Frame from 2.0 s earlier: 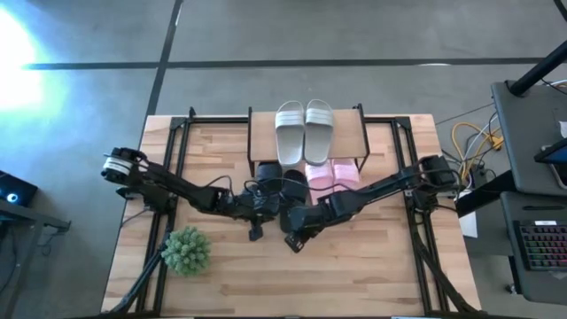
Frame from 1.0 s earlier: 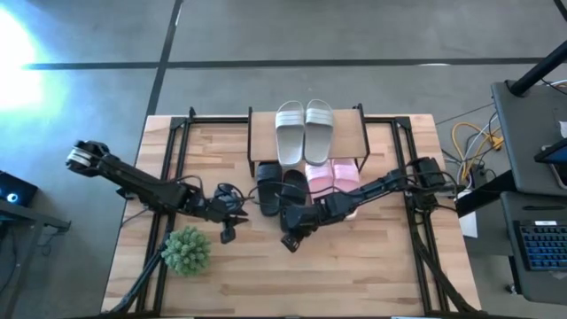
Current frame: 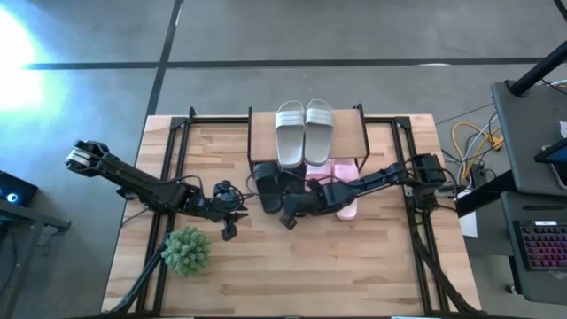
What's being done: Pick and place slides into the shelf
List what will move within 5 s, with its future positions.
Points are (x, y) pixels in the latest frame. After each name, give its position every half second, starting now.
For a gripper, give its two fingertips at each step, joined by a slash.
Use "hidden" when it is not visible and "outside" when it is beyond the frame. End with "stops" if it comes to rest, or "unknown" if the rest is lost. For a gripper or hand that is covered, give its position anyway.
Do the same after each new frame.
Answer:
black slide: (268, 187) (268, 186) (268, 186) (268, 186) (268, 182) (268, 174) (268, 167) (268, 166) (268, 166) (268, 164) (268, 160)
black slide: (292, 183) (292, 183) (291, 183) (291, 183) (291, 183) (291, 183) (291, 183) (291, 182) (292, 174) (292, 162) (292, 161)
robot's left gripper: (249, 210)/(249, 214) (252, 216)/(253, 220) (262, 215)/(263, 219) (265, 215)/(265, 219) (278, 221)/(278, 225) (274, 196)/(276, 199) (285, 198)/(286, 202) (295, 213)/(295, 217) (301, 205)/(301, 209) (300, 185)/(301, 188) (279, 197)/(279, 201)
robot's right gripper: (290, 204)/(290, 203) (292, 212)/(292, 212) (293, 194)/(293, 194) (311, 179)/(311, 179) (330, 169)/(330, 169) (347, 165)/(347, 165) (352, 167)/(352, 167) stops

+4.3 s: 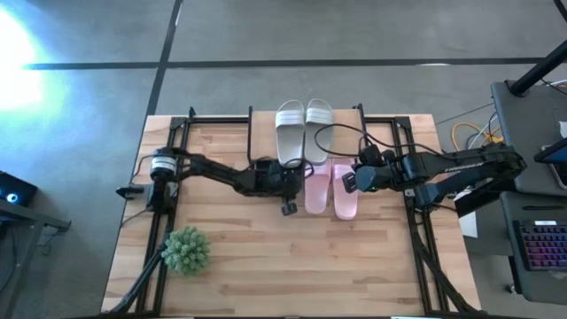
pink slide: (317, 185) (317, 185) (317, 185) (317, 184) (317, 184) (317, 184) (317, 184) (317, 184) (317, 184) (317, 182) (318, 168)
pink slide: (346, 189) (346, 189) (346, 189) (346, 189) (346, 189) (346, 189) (345, 186) (344, 173) (343, 164) stops
robot's left gripper: (300, 186)/(301, 190) (295, 193)/(296, 196) (271, 193)/(272, 197) (270, 180)/(271, 184) (285, 205)/(286, 209) (283, 213)/(283, 217) stops
robot's right gripper: (353, 166)/(353, 166) (353, 166)/(353, 166) (352, 165)/(352, 165) (351, 166)/(351, 166) (352, 195)/(352, 195) (348, 226)/(348, 226) (351, 226)/(351, 226) (350, 195)/(350, 195) (339, 210)/(339, 210) (319, 219)/(319, 219) (320, 190)/(320, 190)

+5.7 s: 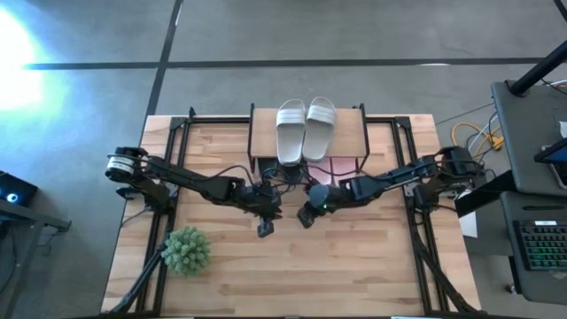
robot's right gripper: (300, 210)/(300, 210) (305, 217)/(305, 217) (328, 210)/(328, 210) (338, 203)/(338, 203) (327, 196)/(327, 196) (317, 191)/(317, 191) (314, 186)/(314, 186) (315, 189)/(315, 189) (320, 188)/(320, 188) (320, 185)/(320, 185) (329, 198)/(329, 198)

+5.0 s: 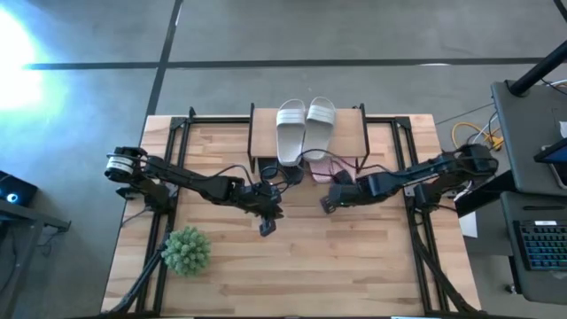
robot's left gripper: (284, 211)/(285, 215) (284, 209)/(285, 213) (284, 209)/(285, 213) (285, 204)/(286, 207) (289, 190)/(291, 193) (289, 189)/(290, 193) (288, 190)/(289, 193) (291, 185)/(292, 188) (276, 166)/(276, 169) (241, 152)/(242, 155) (238, 162)/(238, 164)
robot's right gripper: (329, 198)/(329, 198) (349, 198)/(349, 198) (351, 178)/(351, 178) (328, 206)/(328, 206) (333, 193)/(333, 193) (325, 187)/(325, 187) (319, 184)/(319, 184) (317, 178)/(317, 178) (344, 166)/(344, 166) (366, 169)/(366, 169) (370, 169)/(370, 169)

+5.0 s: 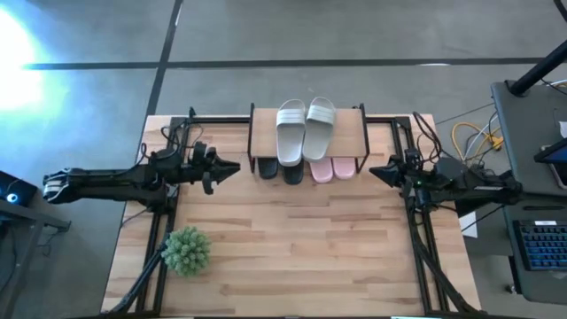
robot's left gripper: (238, 162)/(238, 164) (232, 168)/(232, 171) (226, 173)/(225, 175) (225, 176)/(224, 178) (227, 178)/(228, 181) stops
robot's right gripper: (370, 169)/(370, 169) (361, 178)/(361, 178) (362, 179)/(362, 179) (361, 179)/(361, 179) (362, 179)/(362, 179) (364, 192)/(364, 192) stops

